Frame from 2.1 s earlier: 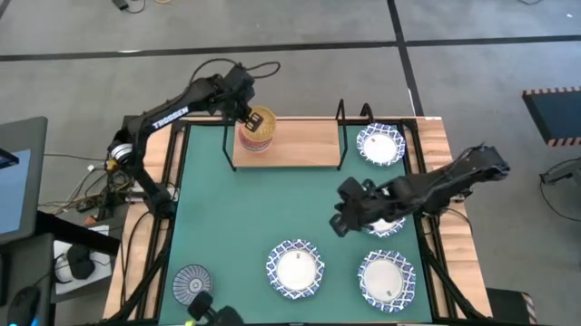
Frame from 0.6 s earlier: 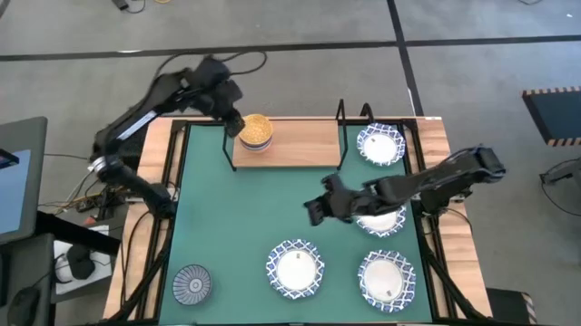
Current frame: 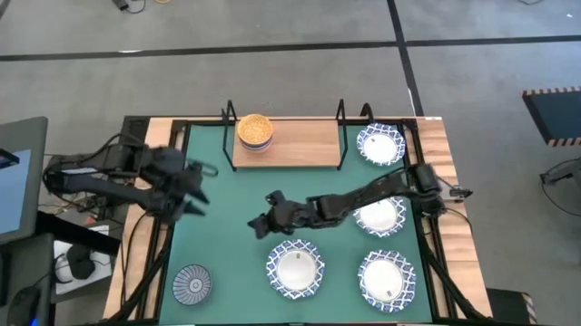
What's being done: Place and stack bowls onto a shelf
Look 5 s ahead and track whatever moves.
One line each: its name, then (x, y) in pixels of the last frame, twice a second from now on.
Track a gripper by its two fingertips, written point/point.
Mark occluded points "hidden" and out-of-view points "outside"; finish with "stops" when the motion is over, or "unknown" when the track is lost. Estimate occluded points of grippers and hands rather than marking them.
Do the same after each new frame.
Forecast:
gray striped bowl: (192, 284) (192, 284) (192, 284) (192, 284) (191, 280) (202, 269) (222, 225) (243, 172) (259, 128) (254, 125) (252, 127)
robot's left gripper: (209, 206)/(206, 215) (197, 244)/(192, 253) (198, 258)/(193, 267) (200, 257)/(196, 267) (199, 263)/(199, 264) (207, 255)/(207, 256) (233, 221)/(233, 221) (251, 146)/(251, 146) (249, 115)/(249, 115) (246, 116)/(246, 116) (242, 119)/(243, 122)
robot's right gripper: (248, 226)/(251, 224) (247, 232)/(251, 230) (257, 241)/(262, 239) (257, 242)/(262, 240) (259, 237)/(265, 234) (293, 214)/(299, 210) (311, 212)/(317, 208) (323, 189)/(327, 184) (335, 189)/(340, 184) (351, 178)/(357, 175) (356, 166)/(362, 164)

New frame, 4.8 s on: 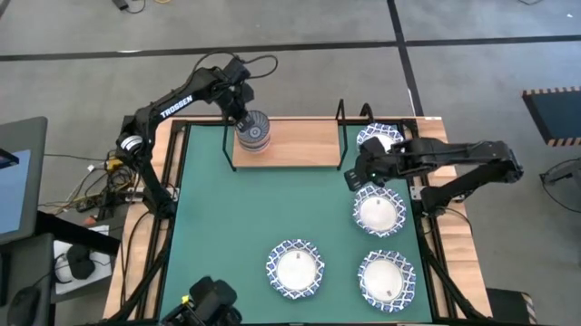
small blue-rimmed dish: (380, 144) (380, 144) (380, 144) (380, 144) (380, 144) (379, 140) (377, 137) (375, 135) stops
robot's left gripper: (243, 119)/(244, 120) (240, 111)/(244, 116) (258, 88)/(262, 94) (289, 95)/(289, 103) (286, 88)/(288, 95) (289, 86)/(293, 93) (291, 91)/(295, 97) (293, 106)/(296, 112) (296, 107)/(300, 114) stops
robot's right gripper: (354, 171)/(360, 168) (357, 164)/(364, 162) (364, 175)/(371, 173) (378, 156)/(385, 156) (383, 146)/(391, 147) (389, 165)/(399, 168) (385, 162)/(395, 166) (381, 160)/(390, 165) (385, 157)/(392, 161) (382, 161)/(386, 163) (385, 149)/(390, 152)

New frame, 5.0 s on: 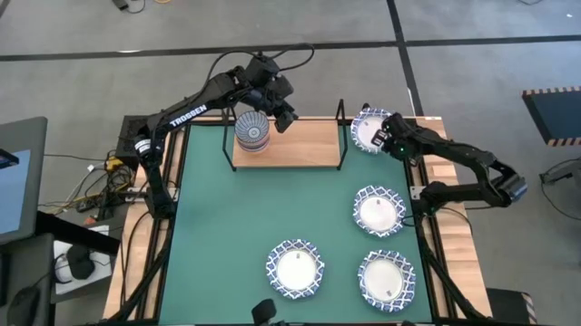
small blue-rimmed dish: (374, 130) (374, 131) (369, 135) (363, 129) (370, 114) (366, 101) (353, 99) (341, 101) (326, 101) (310, 116) (302, 132)
robot's left gripper: (294, 110)/(297, 117) (292, 112)/(296, 118) (290, 124)/(294, 130) (288, 123)/(291, 130) (301, 110)/(305, 118) (311, 98)/(315, 106) (321, 89)/(323, 98) (312, 87)/(315, 94) (311, 83)/(313, 88) (289, 76)/(291, 81) (281, 89)/(283, 94)
robot's right gripper: (385, 149)/(390, 152) (387, 144)/(393, 149) (389, 148)/(389, 148) (380, 141)/(380, 141) (386, 122)/(386, 122) (392, 105)/(393, 105) (372, 110)/(372, 110) (360, 109)/(360, 109) (349, 104)/(349, 104) (330, 116)/(330, 116) (319, 128)/(319, 128)

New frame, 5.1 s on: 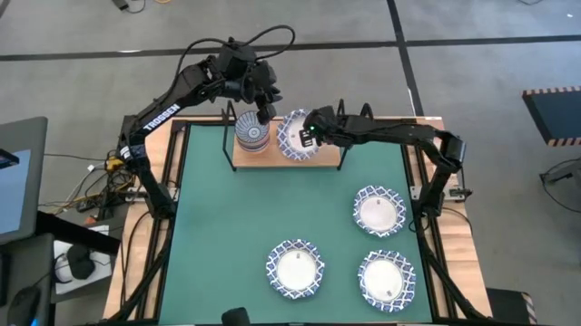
robot's left gripper: (279, 92)/(281, 97) (278, 93)/(280, 98) (278, 94)/(280, 98) (268, 95)/(270, 100) (290, 125)/(291, 130) (310, 135)/(312, 140) (313, 158)/(316, 162) (291, 147)/(295, 155) (268, 131)/(272, 139) (260, 147)/(263, 154) (257, 153)/(260, 160)
robot's right gripper: (319, 130)/(319, 130) (322, 129)/(325, 128) (321, 129)/(330, 127) (338, 127)/(347, 125) (361, 159)/(368, 155) (373, 194)/(378, 190) (380, 203)/(387, 198) (384, 213)/(392, 208) (383, 220)/(392, 215) (375, 232)/(384, 227) (364, 235)/(373, 231)

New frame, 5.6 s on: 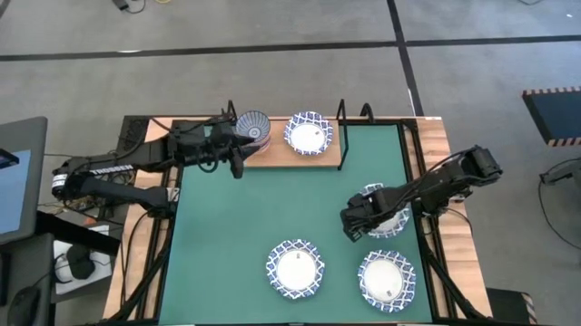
small blue-rimmed dish: (308, 133) (308, 133) (308, 133) (308, 133) (308, 133) (310, 133) (314, 133) (315, 133) (316, 133) stops
blue-rimmed white dish: (384, 210) (360, 198) (335, 185) (321, 150) (318, 101) (307, 124) (312, 127) (314, 128) (316, 134) (319, 137) (320, 137)
robot's left gripper: (256, 139)/(260, 146) (281, 149)/(282, 156) (291, 146)/(291, 154) (281, 127)/(285, 136) (267, 123)/(273, 130) (256, 120)/(262, 127) (254, 121)/(260, 128) (259, 134)/(264, 141) (280, 125)/(284, 131) (296, 130)/(299, 135) (297, 136)/(300, 141)
robot's right gripper: (361, 227)/(362, 226) (342, 219)/(342, 218) (328, 211)/(329, 211) (315, 176)/(316, 176) (309, 117)/(309, 116) (304, 140)/(305, 139) (308, 137)/(312, 130) (312, 147)/(314, 145) (316, 147)/(321, 142) (339, 136)/(349, 129) (347, 135)/(357, 129)

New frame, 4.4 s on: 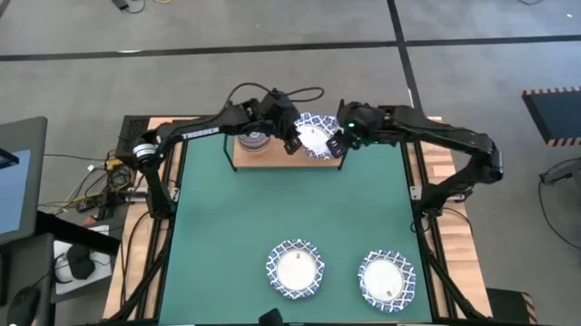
blue-rimmed white dish: (387, 281) (387, 281) (387, 281) (387, 281) (387, 281) (387, 281) (387, 281) (371, 264) (346, 236) (327, 203) (313, 185)
robot's left gripper: (297, 128)/(300, 133) (296, 137)/(298, 142) (294, 129)/(297, 134) (289, 124)/(291, 129) (284, 132)/(286, 137) (279, 141)/(281, 147) (278, 159)/(280, 165) (279, 165)/(281, 171) (286, 162)/(290, 170) (304, 165)/(308, 173) (307, 163)/(311, 171)
robot's right gripper: (333, 137)/(343, 130) (347, 134)/(357, 129) (345, 141)/(354, 135) (347, 149)/(357, 143) (356, 197)/(364, 191) (374, 237)/(381, 230) (380, 256)/(384, 245) (376, 260)/(377, 256) (356, 224)/(356, 224) (344, 190)/(344, 190) (332, 170)/(332, 170)

